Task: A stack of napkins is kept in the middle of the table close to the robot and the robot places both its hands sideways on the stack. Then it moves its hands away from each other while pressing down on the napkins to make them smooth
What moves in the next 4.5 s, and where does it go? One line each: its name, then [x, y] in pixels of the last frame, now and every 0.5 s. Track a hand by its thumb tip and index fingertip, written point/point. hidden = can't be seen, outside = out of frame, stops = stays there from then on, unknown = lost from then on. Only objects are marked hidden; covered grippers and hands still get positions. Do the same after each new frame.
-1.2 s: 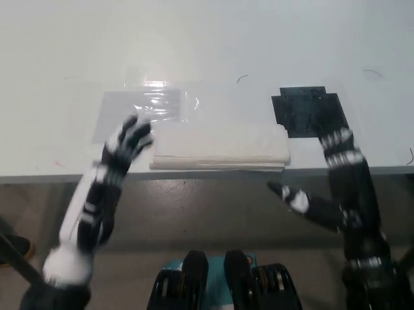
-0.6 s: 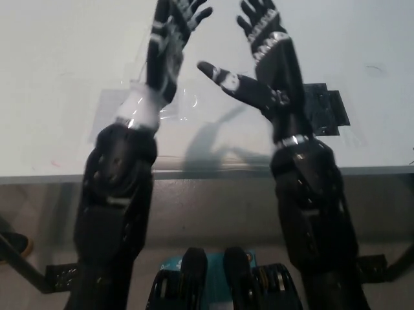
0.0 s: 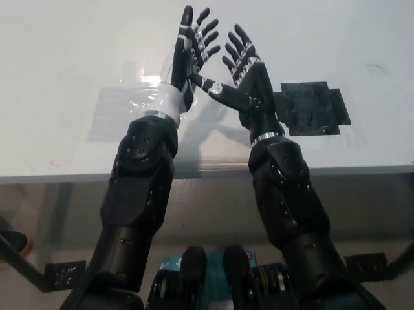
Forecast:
left robot hand: [188, 7]/[208, 10] [197, 64]/[212, 65] [203, 94]/[215, 94] [184, 87]/[196, 89] [160, 81]/[173, 84] [135, 72]/[149, 75] [106, 64]/[123, 63] [86, 84]/[106, 70] [80, 184]/[102, 158] [89, 204]/[109, 181]
right robot hand: [191, 77]/[237, 26] [207, 107]/[239, 60] [214, 123]/[241, 78] [214, 116]/[247, 80] [233, 105]/[272, 76] [259, 95]/[301, 66] [285, 89]/[331, 52] [328, 111]/[377, 50] [311, 196]/[374, 123] [295, 227]/[346, 162]

